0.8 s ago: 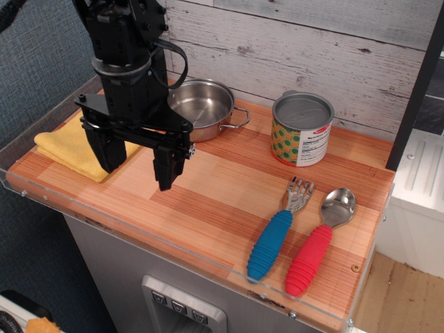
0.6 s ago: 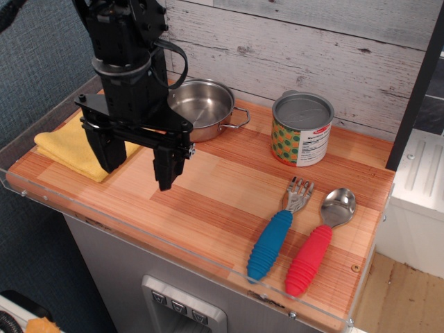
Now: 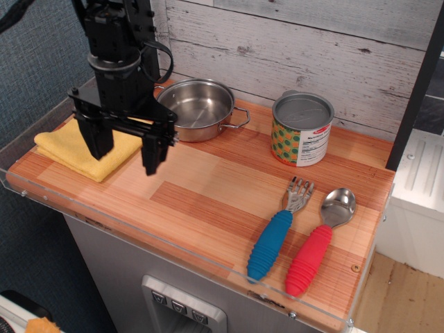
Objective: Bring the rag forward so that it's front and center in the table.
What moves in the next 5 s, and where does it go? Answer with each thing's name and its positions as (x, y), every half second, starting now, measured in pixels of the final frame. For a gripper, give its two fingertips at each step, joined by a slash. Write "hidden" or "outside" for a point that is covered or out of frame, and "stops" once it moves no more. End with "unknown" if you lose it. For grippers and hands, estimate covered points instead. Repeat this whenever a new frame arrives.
yellow folded rag: (96, 141) (96, 141) (96, 141) (96, 141) (96, 144) (105, 161) (123, 171) (143, 179) (167, 191) (180, 197) (184, 200)
black robot gripper: (101, 157)/(152, 173) (92, 137)/(123, 148) (87, 126)/(102, 132) (88, 133)/(94, 135) (88, 146)/(95, 148) (97, 162)/(104, 164) (117, 173)/(123, 175) (136, 181)/(143, 183) (159, 191)/(167, 194) (171, 197)/(180, 199) (176, 199)/(185, 201)

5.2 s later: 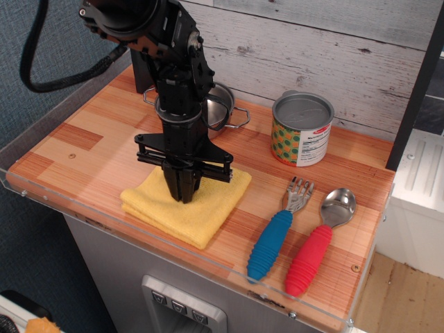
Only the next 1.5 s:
yellow folded rag: (186, 200) (179, 198) (173, 196) (167, 194)
black robot gripper: (178, 200)/(187, 202) (171, 185)/(194, 191) (163, 171)/(201, 181) (157, 159)/(207, 173)

